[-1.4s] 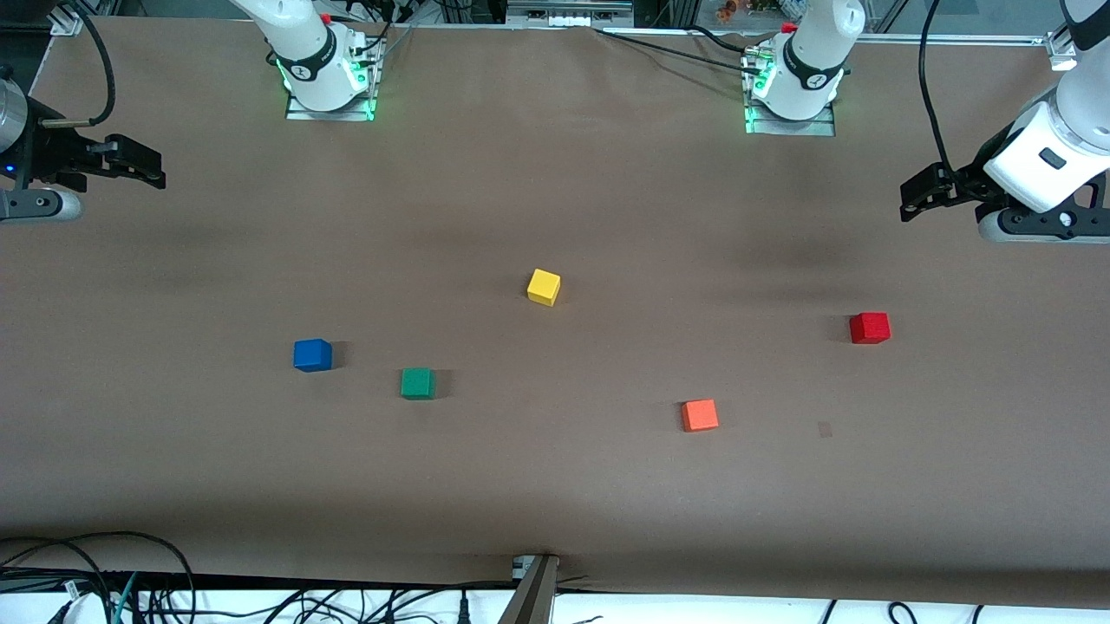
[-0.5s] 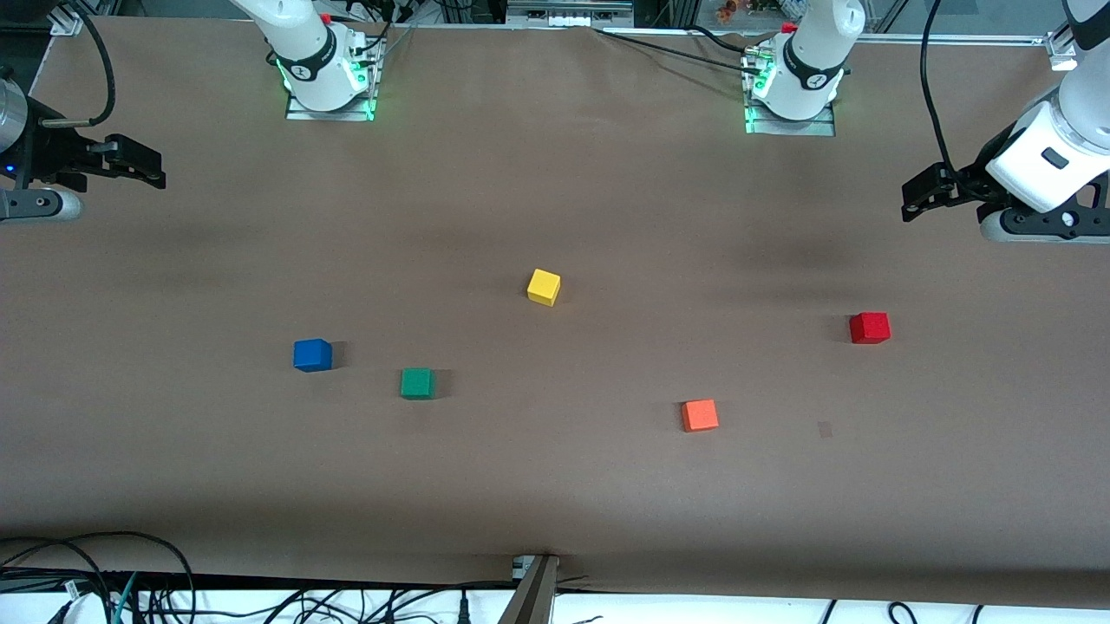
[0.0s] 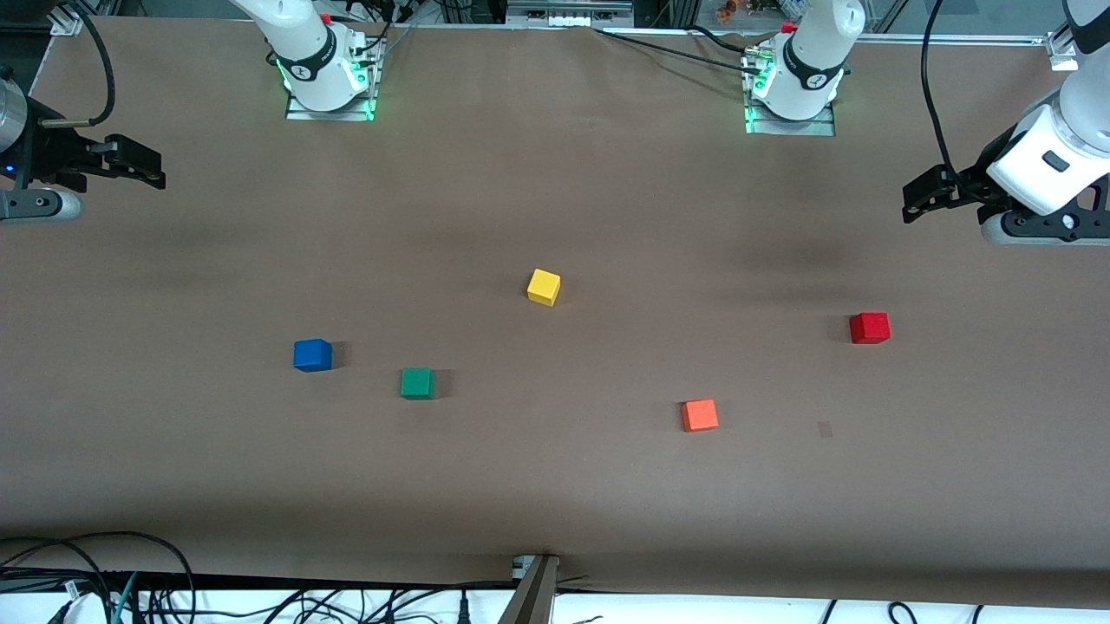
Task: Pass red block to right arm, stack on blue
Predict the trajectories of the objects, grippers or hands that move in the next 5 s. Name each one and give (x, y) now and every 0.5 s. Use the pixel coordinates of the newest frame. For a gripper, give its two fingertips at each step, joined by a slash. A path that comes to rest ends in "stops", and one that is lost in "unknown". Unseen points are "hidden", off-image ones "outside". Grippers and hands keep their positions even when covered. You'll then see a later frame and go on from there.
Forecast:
red block: (869, 328) (869, 328) (869, 328) (869, 328) (869, 328) (869, 328) (869, 328) (872, 329) (872, 329) (841, 327) (775, 321)
robot's left gripper: (907, 215)/(975, 217) (903, 218)/(970, 219) (900, 206)/(966, 207) (912, 254)/(971, 250) (881, 311)/(934, 310) (861, 330)/(910, 331) (846, 324)/(890, 326) (857, 328)/(884, 330) (854, 323)/(880, 328) (827, 321)/(847, 339) (764, 312)/(775, 338)
robot's right gripper: (89, 186)/(160, 183) (89, 186)/(160, 183) (90, 187)/(162, 184) (91, 188)/(162, 185) (125, 207)/(192, 202) (130, 211)/(196, 205) (159, 218)/(220, 211) (234, 243)/(288, 230) (335, 254)/(378, 237) (445, 268)/(479, 254) (503, 282)/(527, 280)

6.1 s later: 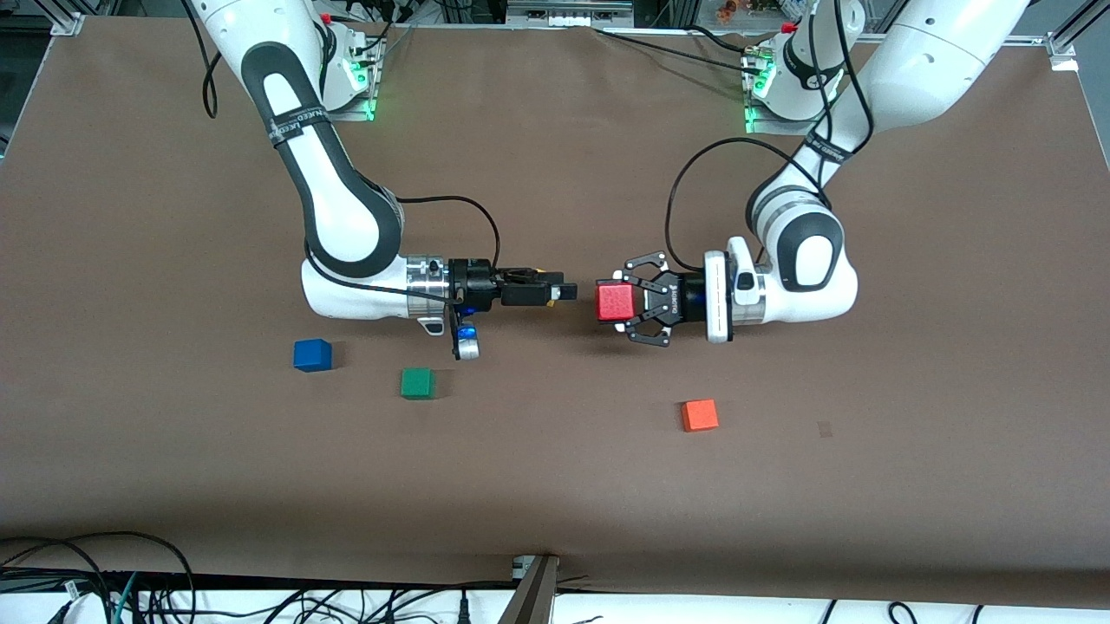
red block: (614, 302) (596, 293) (578, 288) (565, 290) (563, 297) (544, 306) (494, 322) (410, 342) (315, 355) (306, 354) (296, 353)
robot's left gripper: (598, 287)/(600, 321) (574, 280)/(576, 314) (562, 277)/(565, 311) (546, 275)/(550, 309) (546, 275)/(550, 311) (553, 262)/(560, 321) (586, 261)/(593, 319) (617, 270)/(628, 323) (645, 283)/(664, 328) (701, 287)/(734, 324) (774, 290)/(826, 315)
robot's right gripper: (563, 279)/(576, 290) (562, 281)/(575, 291) (567, 278)/(580, 286) (575, 277)/(587, 283) (576, 280)/(585, 284) (563, 292)/(572, 297) (504, 318)/(517, 319) (403, 344)/(426, 341) (304, 356)/(332, 351) (277, 355)/(306, 351) (281, 352)/(309, 348)

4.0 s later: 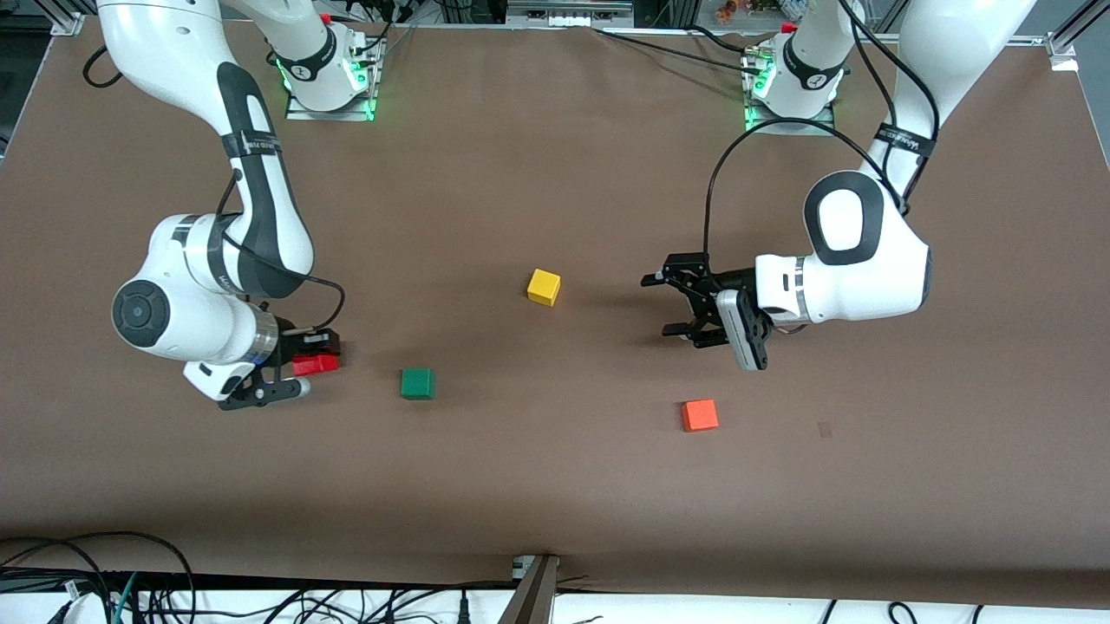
red block: (316, 355) (306, 354) stops
robot's left gripper: (643, 282)/(662, 328) (696, 287)/(728, 324) (770, 290)/(821, 316) (850, 265)/(916, 282) (895, 218)/(965, 226) (889, 232)/(958, 238) (905, 227)/(975, 230) stops
robot's right gripper: (308, 356)/(336, 350) (276, 355)/(305, 351) (281, 352)/(309, 348) (284, 350)/(312, 347) (288, 345)/(316, 342) (288, 346)/(316, 343) (288, 348)/(316, 345) (287, 350)/(318, 346) (273, 357)/(321, 352) (250, 352)/(301, 345) (198, 328)/(256, 321)

